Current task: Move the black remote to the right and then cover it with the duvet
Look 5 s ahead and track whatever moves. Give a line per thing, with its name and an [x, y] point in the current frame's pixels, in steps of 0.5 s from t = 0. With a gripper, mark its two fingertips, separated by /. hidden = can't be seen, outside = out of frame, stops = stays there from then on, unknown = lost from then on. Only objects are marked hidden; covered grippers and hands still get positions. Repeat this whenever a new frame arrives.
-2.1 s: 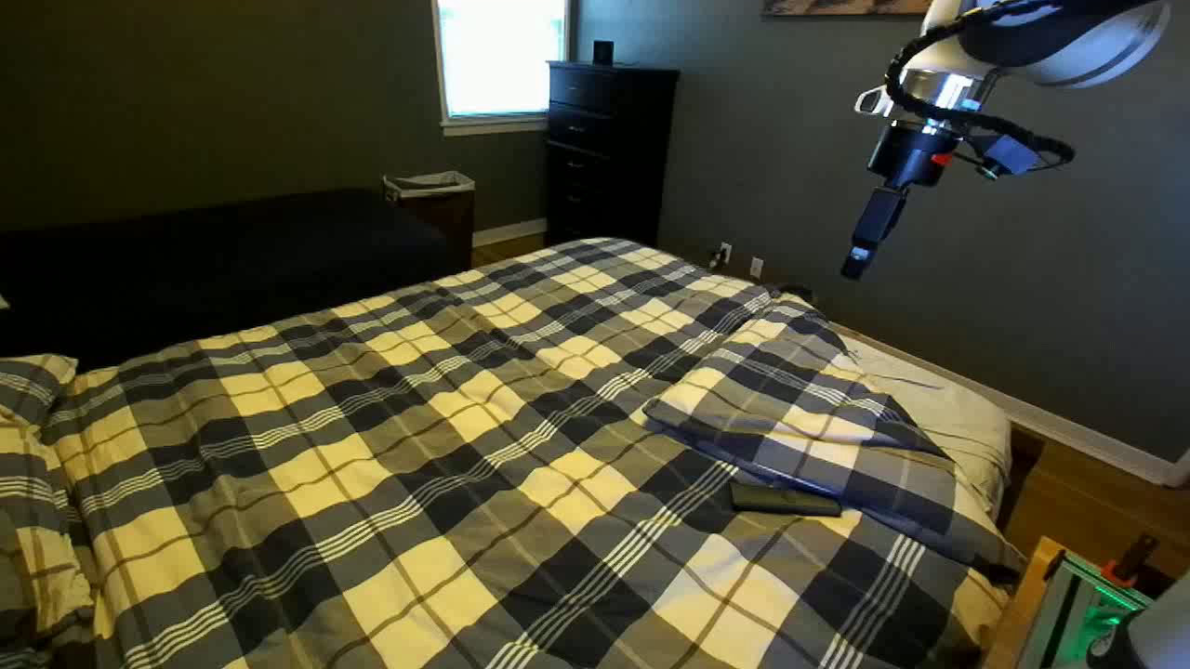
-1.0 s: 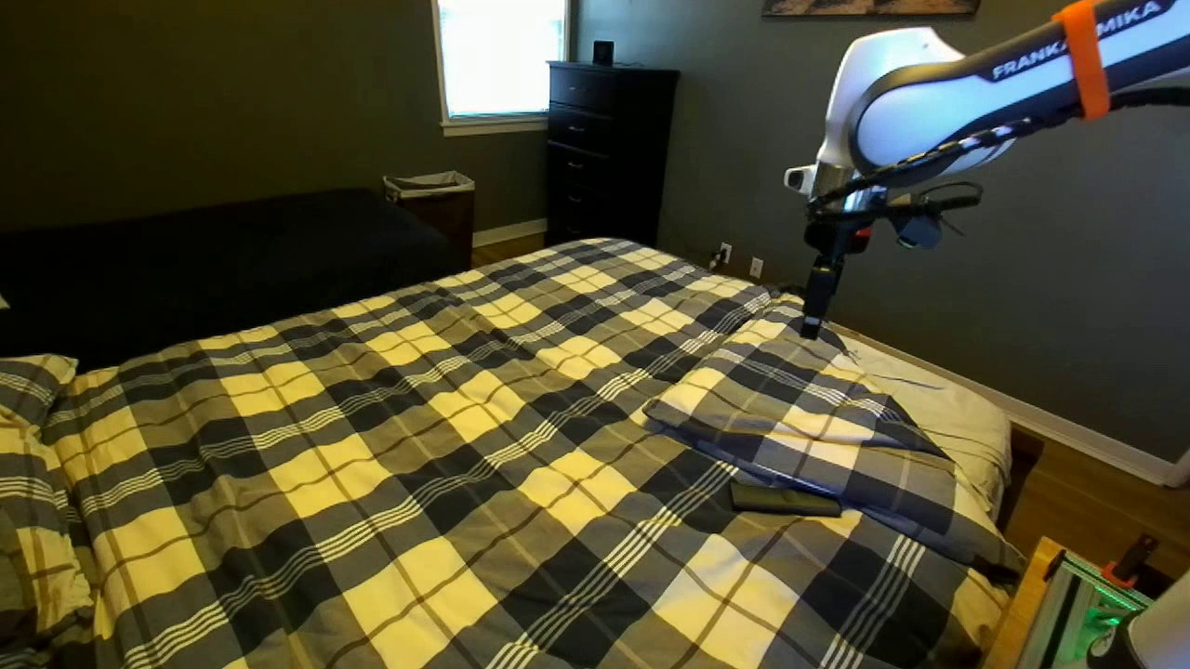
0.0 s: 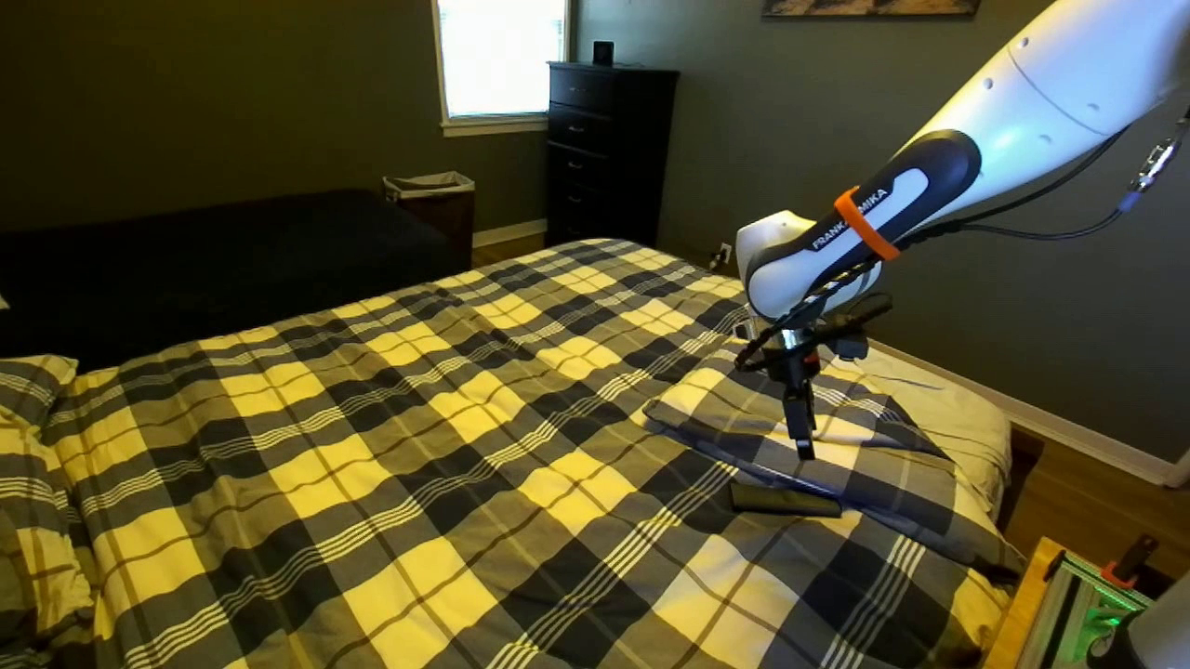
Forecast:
gripper: [810, 430]/[810, 457] [810, 434]/[809, 462] [792, 439]/[794, 473] [783, 453]/[787, 489] [781, 465]/[788, 499] [770, 471]/[778, 504] [762, 478]/[770, 510] [758, 486]/[763, 509] [761, 482]/[768, 512] [765, 490]/[768, 507] [759, 481]/[765, 509]

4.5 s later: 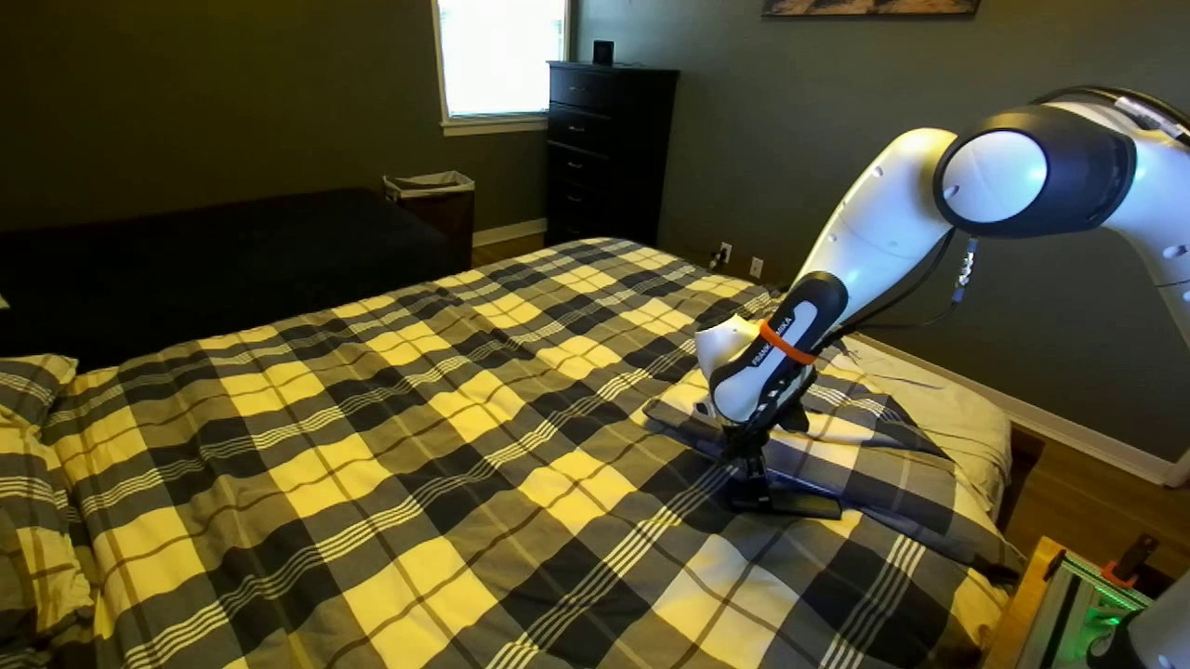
black remote: [785, 502] [785, 503] [785, 504] [786, 504] [799, 481] [812, 459] [827, 455] [849, 447] [902, 426] [942, 404] [954, 393]
gripper: [765, 490]/[768, 507] [760, 481]/[765, 509] [762, 495]/[766, 515] [762, 494]/[762, 510] [773, 471]/[766, 484] [800, 438]/[787, 447] [803, 440]/[790, 449] [839, 429]/[824, 435] [896, 408]/[877, 410] [942, 385]/[921, 385] [960, 372]/[938, 370]

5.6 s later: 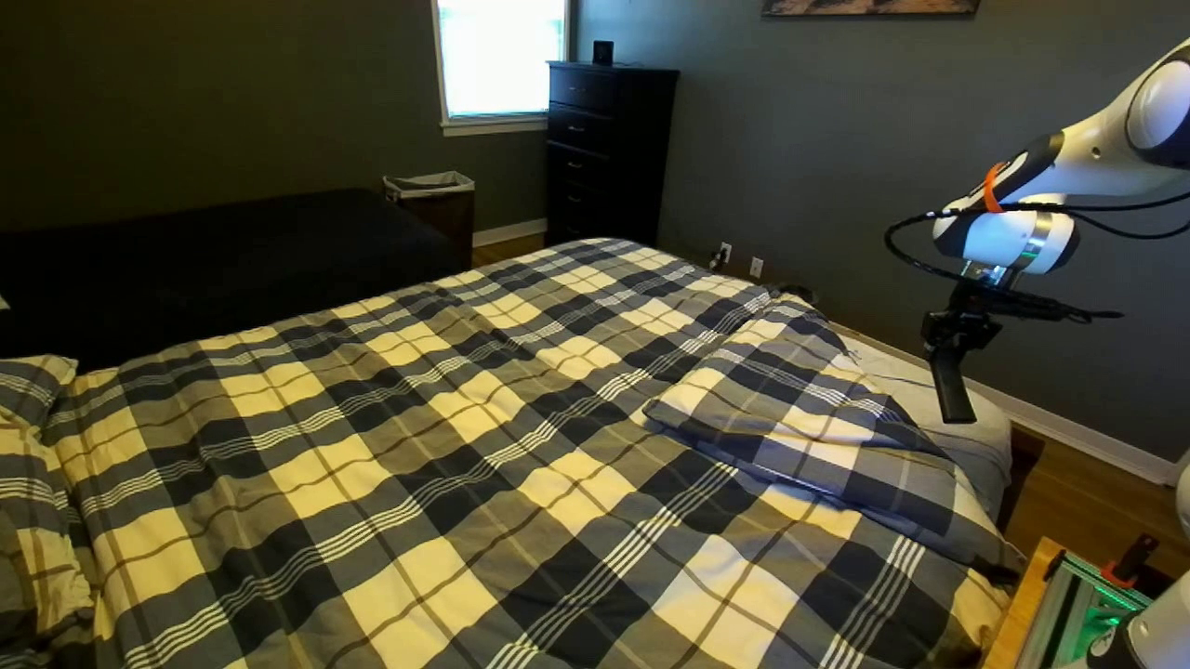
black remote: [950, 381] [942, 389] [939, 405] [930, 407] [924, 411] stops
gripper: [955, 363]/[932, 361] [948, 373]/[925, 372] [948, 387]/[924, 387] [939, 391]/[916, 391] [950, 374]/[909, 373] [940, 328]/[901, 333] [881, 295]/[849, 308] [824, 290]/[802, 310] [810, 293]/[792, 316] [790, 286]/[776, 311] [699, 290]/[698, 317]

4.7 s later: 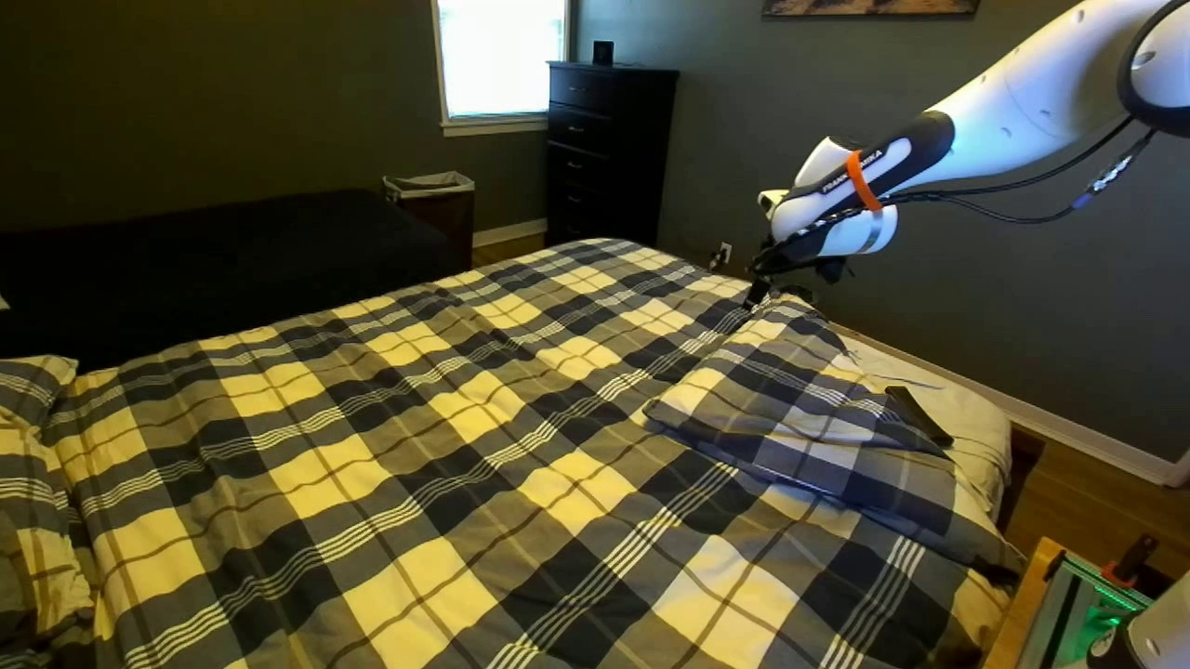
gripper: [757, 282]/[747, 308] [686, 301]/[690, 327] [679, 344]/[698, 364] [687, 372]/[711, 388] [674, 376]/[694, 397] [665, 391]/[683, 414] [662, 403]/[676, 425] [664, 411]/[668, 418] [690, 396]/[691, 397] [729, 358]/[729, 359] [764, 341]/[765, 341]

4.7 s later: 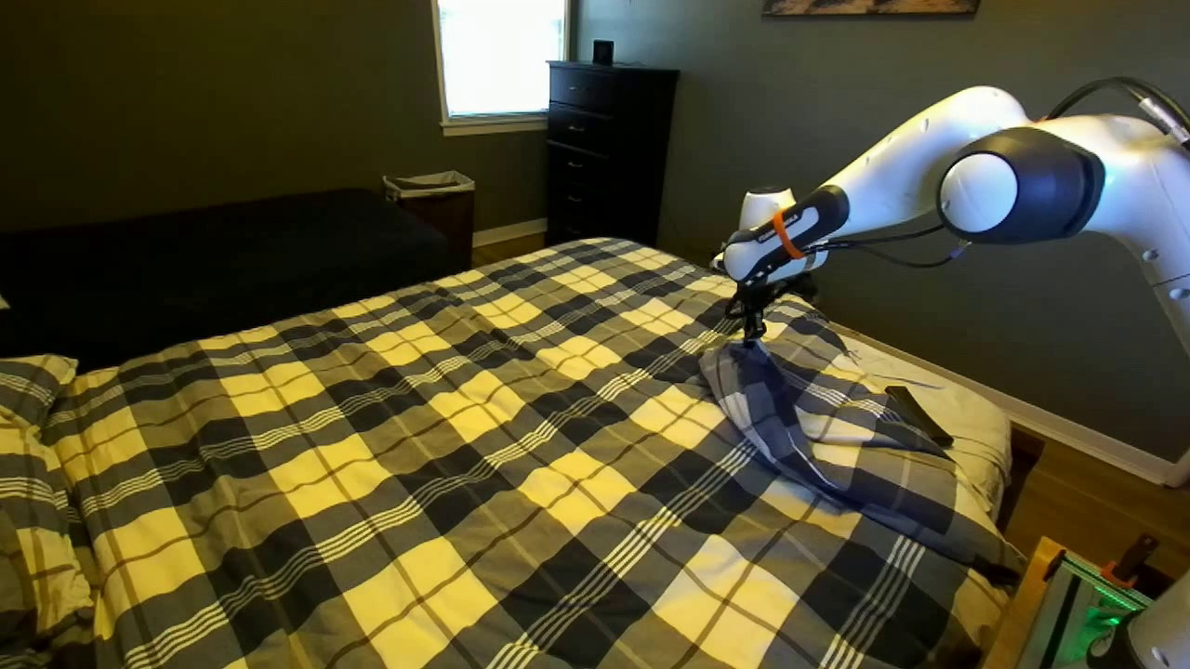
plaid duvet: [528, 479] [528, 479] [529, 479] [531, 479] [534, 478] [538, 478] [540, 478] [544, 478] stops
gripper: [750, 346]/[750, 347] [763, 342]/[764, 343] [774, 332]/[774, 333] [840, 325]/[840, 326] [906, 335]/[906, 336] [975, 361]/[974, 362] [978, 363]/[977, 364] [1046, 393]/[1044, 394] [1079, 402]/[1077, 402] [1088, 396]/[1086, 397] [1072, 381]/[1071, 382]

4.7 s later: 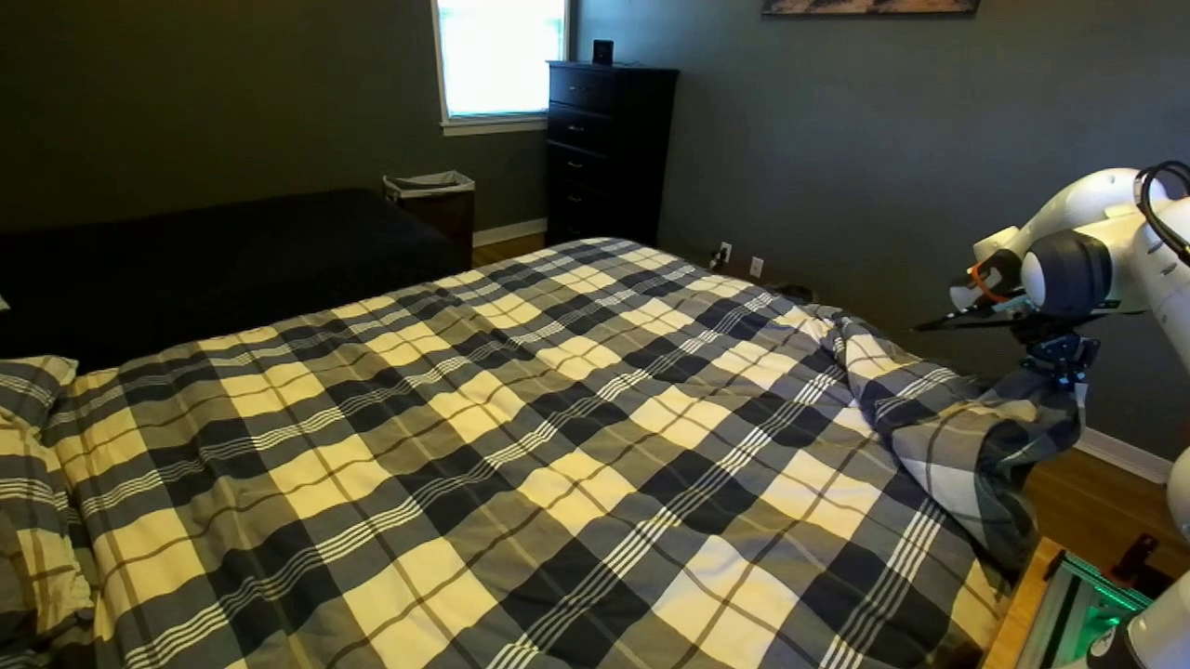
gripper: [1086, 388]/[1084, 389] [1077, 381]/[1076, 382] [1119, 395]/[1117, 395] [1118, 388]/[1116, 388] [1080, 366]/[1078, 366] [1112, 386]/[1110, 387] [1108, 375]/[1106, 375] [1128, 379]/[1126, 380] [1138, 381]/[1135, 381] [1128, 358]/[1093, 358] [1122, 339]/[1064, 342]

